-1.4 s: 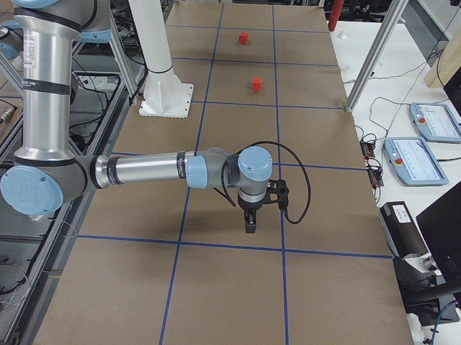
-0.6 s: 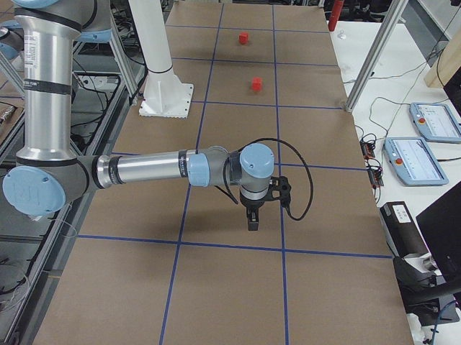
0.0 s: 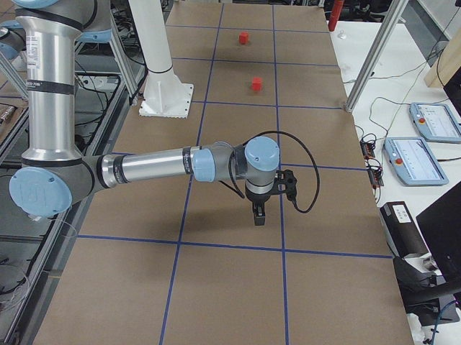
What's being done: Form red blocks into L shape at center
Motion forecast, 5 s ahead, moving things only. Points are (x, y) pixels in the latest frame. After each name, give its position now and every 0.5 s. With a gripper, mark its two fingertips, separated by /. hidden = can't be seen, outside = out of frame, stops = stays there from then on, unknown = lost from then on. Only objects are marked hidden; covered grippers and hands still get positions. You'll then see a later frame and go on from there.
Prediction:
red block: (256, 84) (256, 84) (256, 84) (256, 84) (256, 84) (256, 84) (256, 84) (257, 84) (262, 89) (267, 95) (267, 98)
robot's left gripper: outside (276, 8)/(274, 13) (270, 39)/(269, 46) (261, 62)/(260, 69) (257, 73)/(256, 82) (257, 76)/(256, 85) (256, 79)/(254, 87) (255, 82)/(255, 87) (261, 89)/(261, 94) (264, 94)/(264, 100) (264, 97)/(264, 103)
robot's right gripper: (255, 196)/(258, 221) (257, 189)/(261, 213) (260, 186)/(265, 209) (261, 190)/(267, 213) stops

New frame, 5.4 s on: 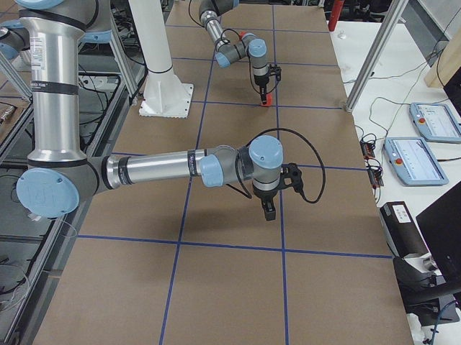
red block: hidden hidden hidden (261, 187) (261, 187) (261, 187) (261, 187) (262, 184) (263, 160) (264, 135) (249, 108)
robot's left gripper: (264, 98)/(264, 104) (263, 98)/(263, 105) (263, 98)/(263, 105) (264, 94)/(264, 104) (277, 78)/(278, 86) (286, 59)/(286, 67) (287, 57)/(287, 65) (287, 57)/(287, 65) (287, 55)/(286, 63) (283, 38)/(281, 45) (282, 22)/(278, 28)
robot's right gripper: (262, 192)/(268, 216) (262, 192)/(268, 216) (262, 192)/(268, 216) (265, 188)/(271, 211) (266, 164)/(270, 183) (258, 166)/(265, 183) (256, 175)/(263, 192) (253, 180)/(260, 196) (256, 174)/(260, 184) (258, 135)/(260, 144) (243, 105)/(245, 112)

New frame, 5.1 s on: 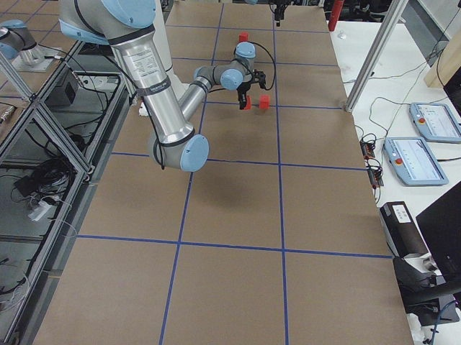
robot's right gripper: (240, 102)/(242, 109) (237, 94)/(238, 101) (241, 96)/(241, 102) (246, 97)/(247, 104) (249, 97)/(249, 103) (250, 97)/(250, 103) (251, 93)/(252, 104) stops

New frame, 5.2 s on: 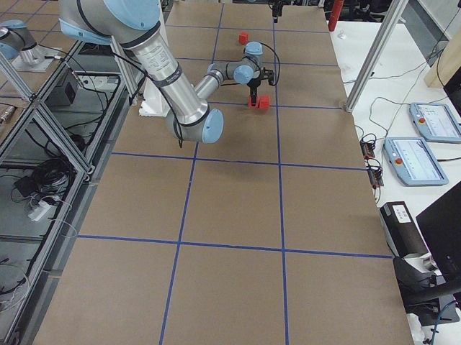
robot's left gripper: (279, 17)/(275, 23) (279, 17)/(275, 23) (279, 17)/(275, 23) (279, 17)/(275, 23) (276, 15)/(272, 22) (264, 14)/(261, 20) (253, 23)/(250, 30) (247, 29)/(243, 36) (245, 32)/(241, 39) (244, 33)/(241, 39) (244, 36)/(241, 40)
robot's right gripper: (253, 95)/(253, 106) (253, 98)/(253, 105) (253, 98)/(253, 105) (253, 94)/(254, 105) (261, 92)/(261, 104) (277, 99)/(278, 111) (286, 107)/(287, 120) stops

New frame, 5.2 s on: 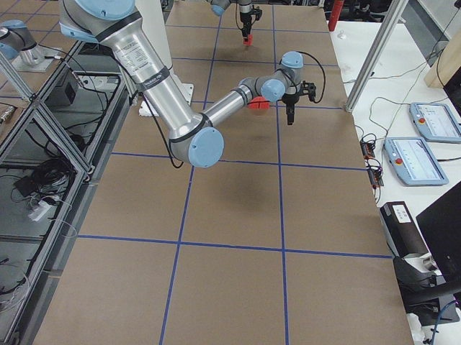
red block: (248, 40) (255, 46) (262, 53) (264, 64) (265, 75) (266, 86) (265, 90) stops
robot's left gripper: (247, 37)/(245, 41) (261, 41)/(262, 45) (261, 51)/(267, 55) (261, 68)/(269, 70) (266, 82)/(275, 83) (262, 89)/(271, 91) (259, 91)/(268, 93) stops
robot's right gripper: (288, 110)/(289, 124) (289, 125)/(292, 139) (284, 142)/(289, 157) (275, 151)/(282, 167) stops

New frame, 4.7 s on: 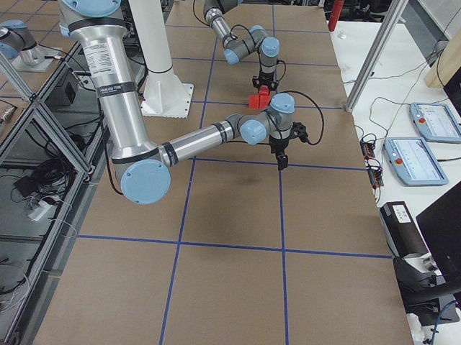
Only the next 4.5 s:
robot's left gripper: (258, 92)/(267, 94) (258, 92)/(267, 94) (258, 93)/(267, 95) (259, 93)/(267, 95) (259, 93)/(268, 95) (259, 93)/(268, 95) (258, 93)/(269, 95) (258, 89)/(273, 92) (266, 73)/(281, 77) (283, 49)/(294, 56)

